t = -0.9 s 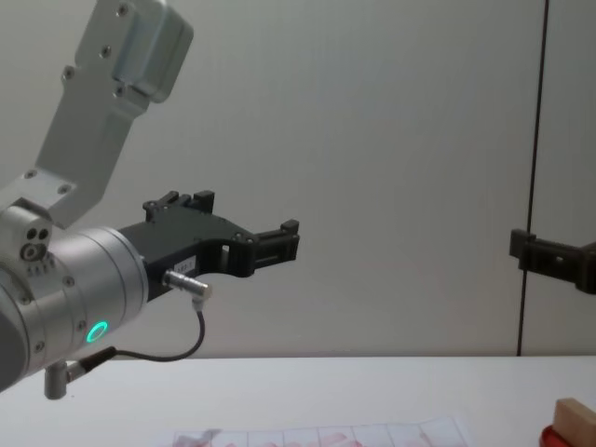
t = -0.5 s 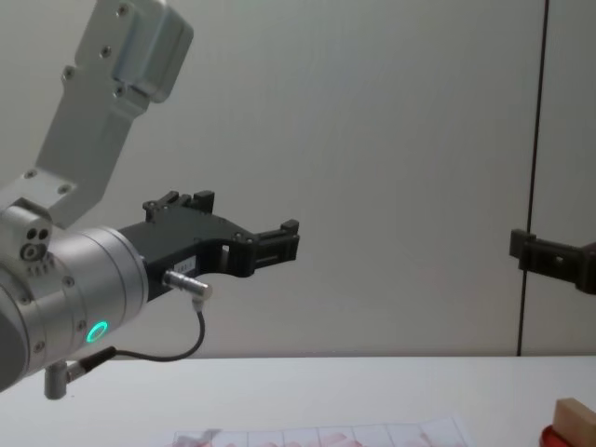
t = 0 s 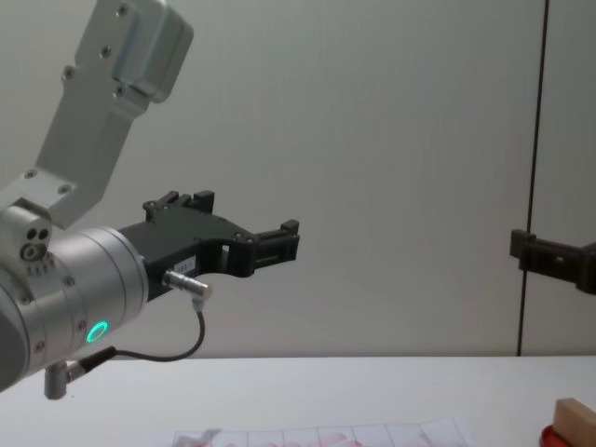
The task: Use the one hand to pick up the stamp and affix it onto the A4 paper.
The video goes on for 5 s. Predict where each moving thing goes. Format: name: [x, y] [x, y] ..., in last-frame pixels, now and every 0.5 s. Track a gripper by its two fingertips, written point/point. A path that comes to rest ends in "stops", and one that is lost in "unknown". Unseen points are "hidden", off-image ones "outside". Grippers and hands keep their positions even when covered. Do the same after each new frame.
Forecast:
wooden stamp: [577, 425] [577, 425] [577, 425] [577, 425] [577, 425] [579, 426] [581, 429] [575, 424] [533, 392] [492, 360] [450, 384]
right gripper: [517, 242]/[594, 228] [534, 286]/[594, 273] [544, 340]/[594, 328] [539, 393]/[594, 381] [557, 416]/[594, 411] [566, 423]/[594, 419] [572, 428]/[594, 423] [568, 425]/[588, 420] [527, 392]/[549, 386] [486, 359]/[510, 352] [443, 383]/[467, 375]

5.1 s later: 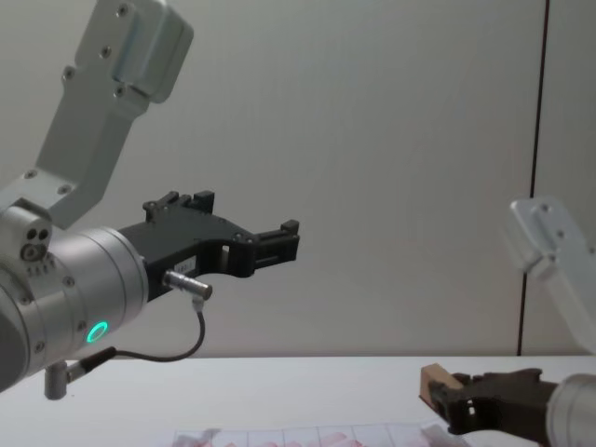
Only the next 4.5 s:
wooden stamp: [441, 392] [437, 411] [441, 422] [438, 425] [434, 416] [427, 369] [464, 289] [503, 308] [541, 353] [578, 399]
white gridded A4 paper: [319, 438] [319, 438] [318, 438] [317, 440] [312, 439] [305, 435] stops
right gripper: [435, 390]/[458, 383] [428, 409]/[452, 401] [433, 421]/[457, 413] [430, 423]/[454, 417] [426, 415]/[450, 410] [420, 370]/[444, 365] [459, 290]/[483, 286] [498, 309]/[520, 305] [535, 355]/[555, 350] [573, 401]/[589, 396]

